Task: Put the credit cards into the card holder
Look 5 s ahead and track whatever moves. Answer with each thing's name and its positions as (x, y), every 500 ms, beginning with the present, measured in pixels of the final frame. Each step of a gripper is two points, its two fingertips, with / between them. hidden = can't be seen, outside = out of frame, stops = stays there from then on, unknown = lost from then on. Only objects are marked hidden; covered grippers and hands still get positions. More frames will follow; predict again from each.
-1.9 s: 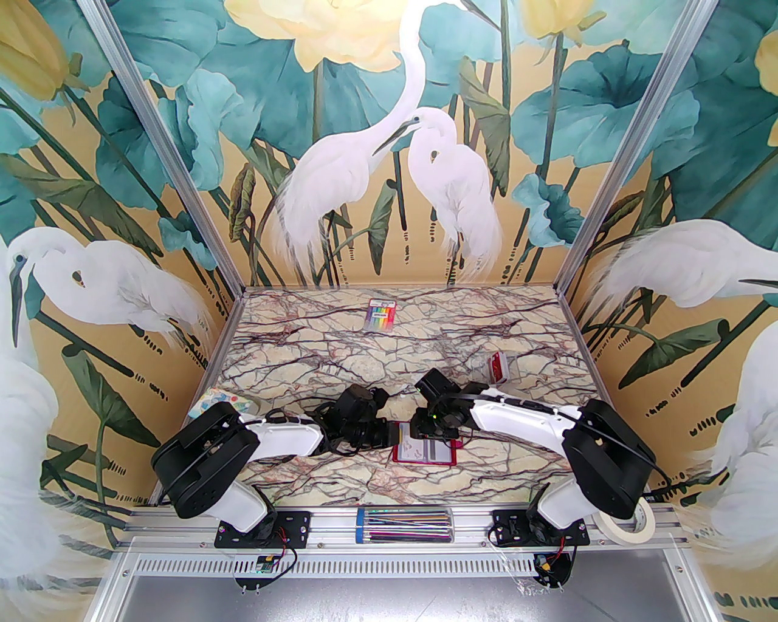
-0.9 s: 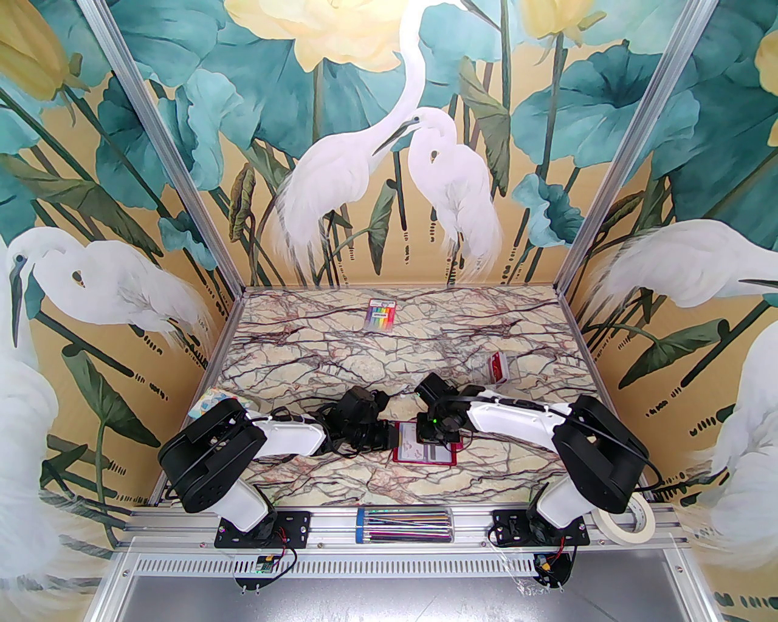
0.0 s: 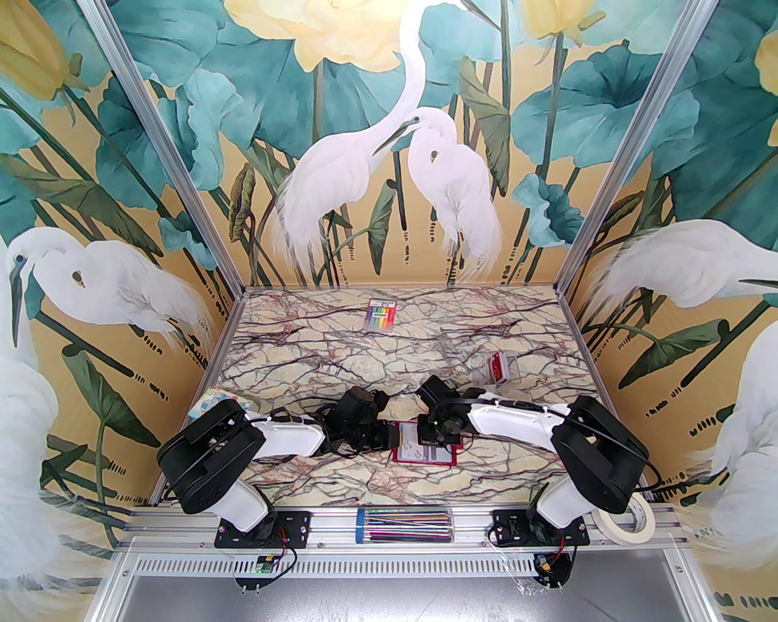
white patterned card: (411, 441) (411, 441) (411, 441) (411, 441) (411, 441) (411, 441) (412, 441) (417, 440) (436, 441) stops
left gripper: (399, 441)/(399, 436) (401, 440)/(401, 435) (402, 440)/(402, 435) (404, 440)/(404, 435) (405, 440)/(405, 435) (407, 441)/(407, 436) (411, 440)/(411, 435) (418, 437)/(418, 432) (430, 435)/(430, 430) (439, 432)/(439, 428) (438, 434)/(438, 429)
right gripper: (421, 441)/(421, 436) (421, 441)/(421, 436) (421, 441)/(421, 436) (421, 441)/(421, 436) (421, 441)/(421, 436) (421, 441)/(421, 436) (421, 441)/(421, 436) (427, 437)/(427, 432) (446, 435)/(446, 430) (459, 431)/(459, 426) (461, 432)/(461, 428)

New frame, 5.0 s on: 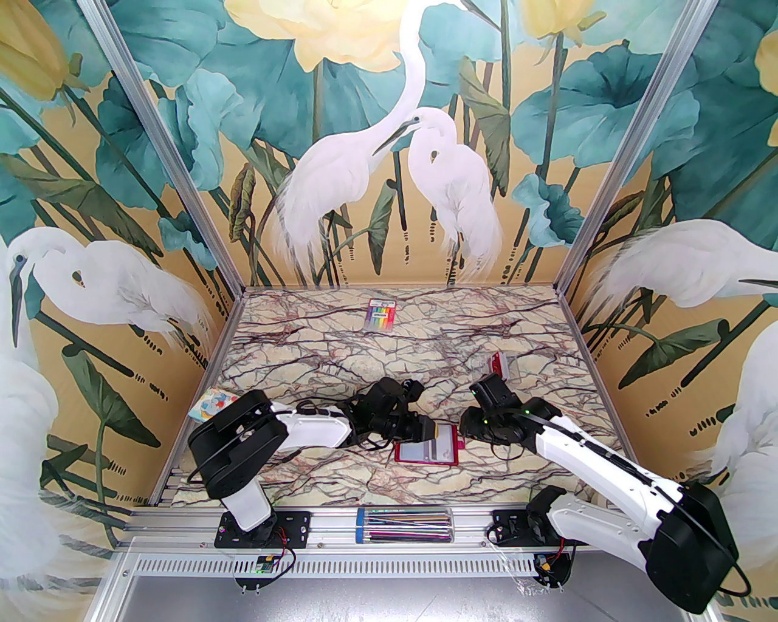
left gripper: (438, 434)/(438, 429) (427, 434)/(427, 429) (416, 434)/(416, 429) (407, 434)/(407, 429) stops
right gripper: (461, 432)/(461, 428) (471, 407)/(476, 404) (481, 382)/(491, 381) (489, 362)/(503, 362) (489, 365)/(503, 365) (493, 366)/(500, 366) (495, 366)/(500, 366) (498, 365)/(502, 365) stops

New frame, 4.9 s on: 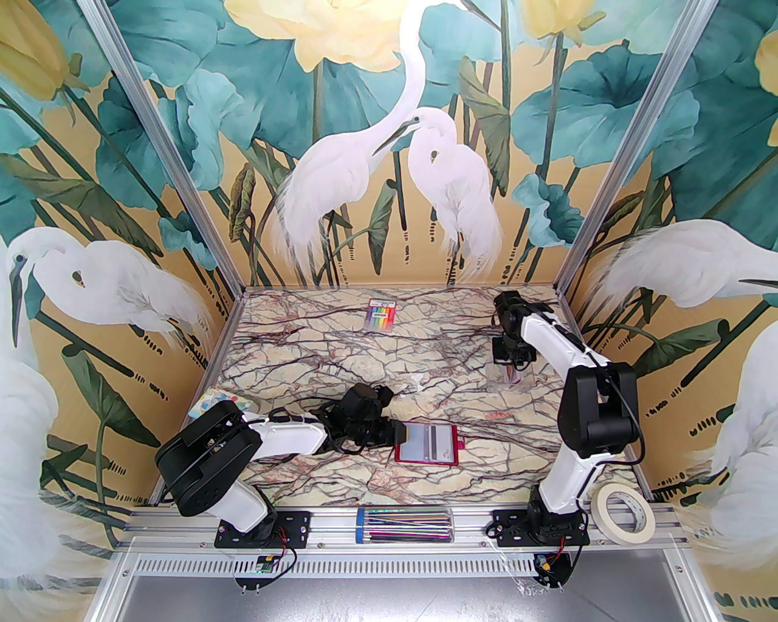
red VIP card: (506, 366) (502, 360) (463, 362) (427, 372) (413, 380) (411, 384) (410, 387) (411, 391) (412, 408) (412, 416) (412, 419)
left gripper: (407, 437)/(407, 432) (407, 437)/(407, 432) (407, 419)/(406, 414) (396, 407)/(393, 398) (396, 401)/(399, 394) (400, 399)/(399, 393) (403, 398)/(400, 393) (405, 400)/(402, 395) (404, 417)/(401, 412) (403, 422)/(400, 417) (402, 425)/(400, 420)
right gripper: (503, 362)/(507, 362) (500, 357)/(503, 357) (469, 368)/(470, 363) (435, 379)/(438, 374) (422, 386)/(424, 381) (420, 389)/(423, 384) (419, 393)/(422, 388) (418, 399)/(421, 394) (418, 417)/(422, 412) (420, 423)/(426, 416) (420, 425)/(425, 418)

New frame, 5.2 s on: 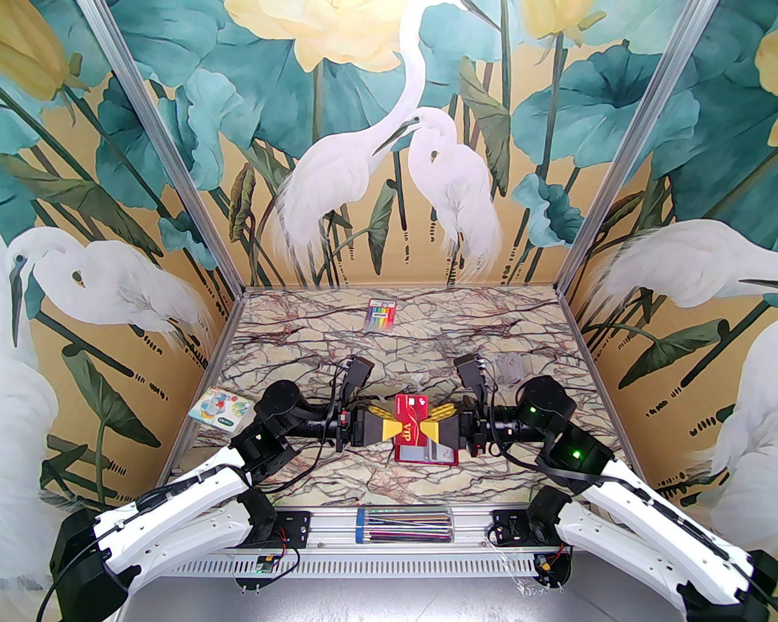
red VIP card: (412, 420) (412, 423) (423, 410) (436, 420) (437, 432) (436, 434) (435, 436) (434, 438) stops
right gripper: (419, 425)/(424, 419) (419, 425)/(423, 420) (429, 414)/(431, 409) (440, 421)/(441, 416) (441, 432)/(442, 427) (439, 434)/(441, 429) (438, 435)/(440, 431) stops

